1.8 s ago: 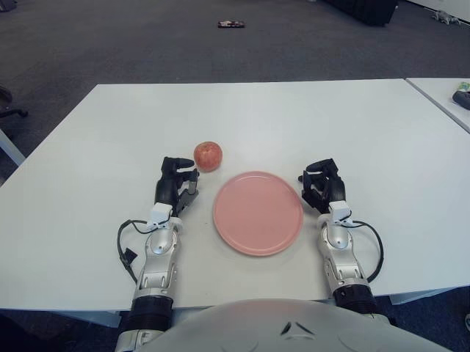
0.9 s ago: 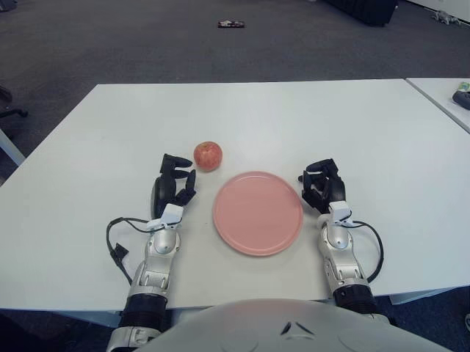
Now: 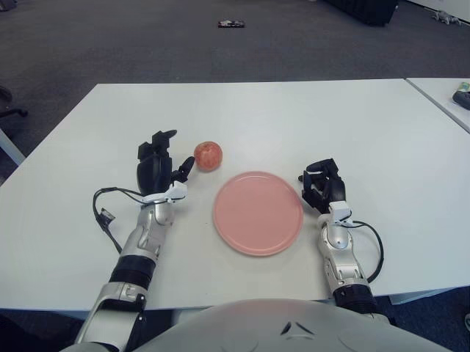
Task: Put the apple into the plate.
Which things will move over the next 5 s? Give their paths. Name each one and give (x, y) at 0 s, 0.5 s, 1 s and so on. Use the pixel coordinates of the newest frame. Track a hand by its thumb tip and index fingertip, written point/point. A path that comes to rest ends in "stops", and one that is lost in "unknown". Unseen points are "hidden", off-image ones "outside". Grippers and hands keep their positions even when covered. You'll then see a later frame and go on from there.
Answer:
left robot hand: (193, 157)/(176, 131) (204, 161)/(189, 119) (213, 163)/(203, 108) (217, 158)/(215, 102) (219, 155)/(223, 104) (220, 153)/(224, 109) (219, 160)/(223, 118) (217, 164)/(225, 124) (215, 168)/(227, 129) (217, 171)/(228, 132) (220, 173)/(231, 132)

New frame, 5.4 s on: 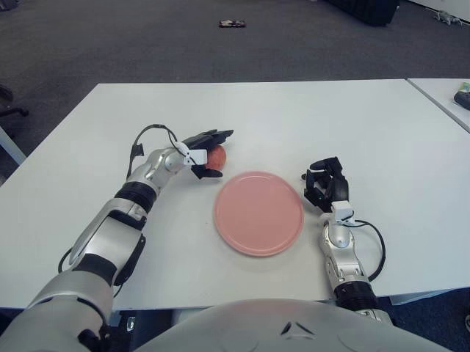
left robot hand: (222, 175)/(234, 131) (223, 173)/(233, 127) (223, 172)/(234, 126) (222, 173)/(235, 131) (220, 173)/(233, 142) (219, 172)/(230, 150) (219, 175)/(231, 153) (219, 174)/(231, 153) (219, 172)/(231, 151) (218, 173)/(231, 152) (221, 172)/(235, 151)

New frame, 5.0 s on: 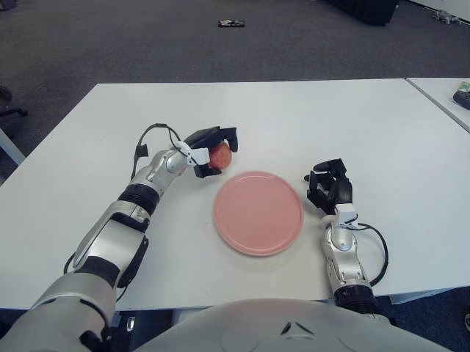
red apple: (217, 155) (220, 147) (227, 150) (236, 165) (243, 182) (245, 192) (247, 196) (255, 196) (273, 192) stops
left robot hand: (221, 172)/(235, 151) (225, 164)/(239, 142) (230, 170)/(247, 148) (235, 186)/(257, 168) (237, 202)/(263, 190) (237, 210)/(264, 204) (239, 212)/(265, 210) (248, 214)/(276, 204) (260, 214)/(293, 190) (262, 208)/(293, 168) (251, 194)/(274, 147)

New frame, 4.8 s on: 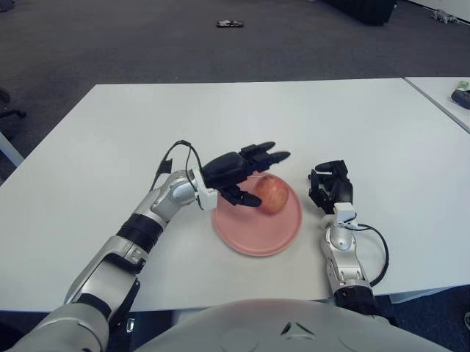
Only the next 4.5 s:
red apple: (271, 195) (272, 195) (273, 194) (273, 192) (266, 188) (263, 193) (272, 203) (270, 201) (261, 193) (265, 188)
left robot hand: (261, 203)/(290, 154) (236, 179)/(249, 136) (211, 155)/(208, 118) (188, 138)/(174, 109) (175, 148)/(173, 130) (173, 155)/(177, 145) (192, 155)/(190, 148) (202, 157)/(201, 151) (208, 161)/(208, 155) (208, 163)/(207, 158)

